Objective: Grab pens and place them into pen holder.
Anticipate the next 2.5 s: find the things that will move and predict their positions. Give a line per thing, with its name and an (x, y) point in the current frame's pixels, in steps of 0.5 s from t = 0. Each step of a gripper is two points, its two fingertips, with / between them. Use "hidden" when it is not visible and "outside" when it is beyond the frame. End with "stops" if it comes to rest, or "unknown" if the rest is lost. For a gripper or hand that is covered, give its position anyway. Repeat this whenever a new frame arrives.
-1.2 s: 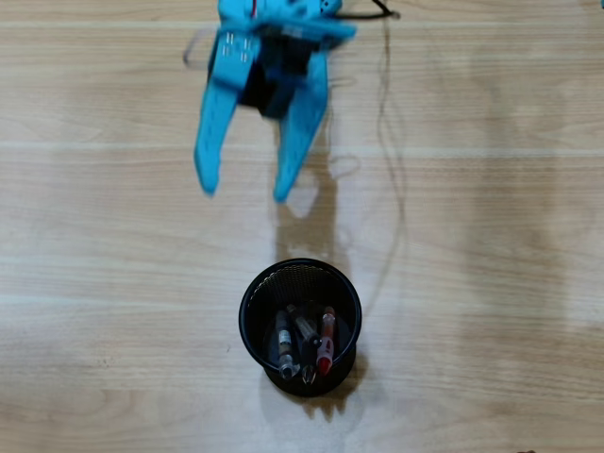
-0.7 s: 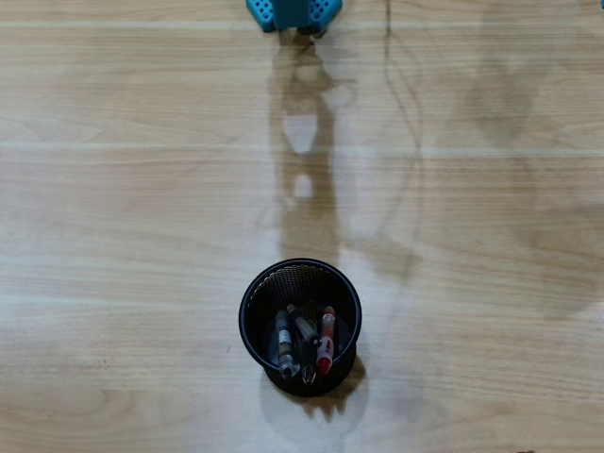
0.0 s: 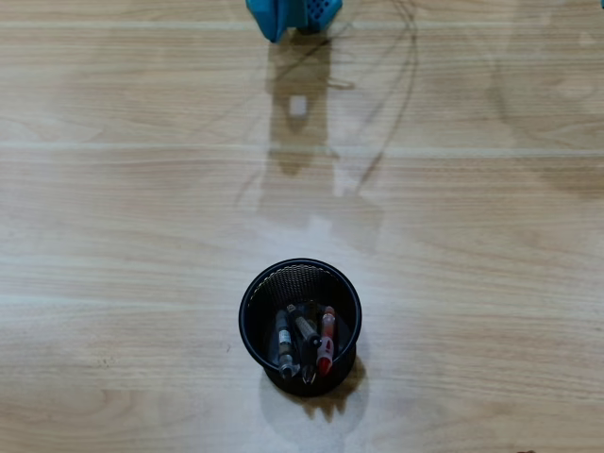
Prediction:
blue robot gripper: (274, 41)/(277, 39) (283, 79)/(285, 76) (288, 98)/(289, 94) (287, 102)/(288, 98) (286, 109)/(287, 104) (286, 109)/(287, 104)

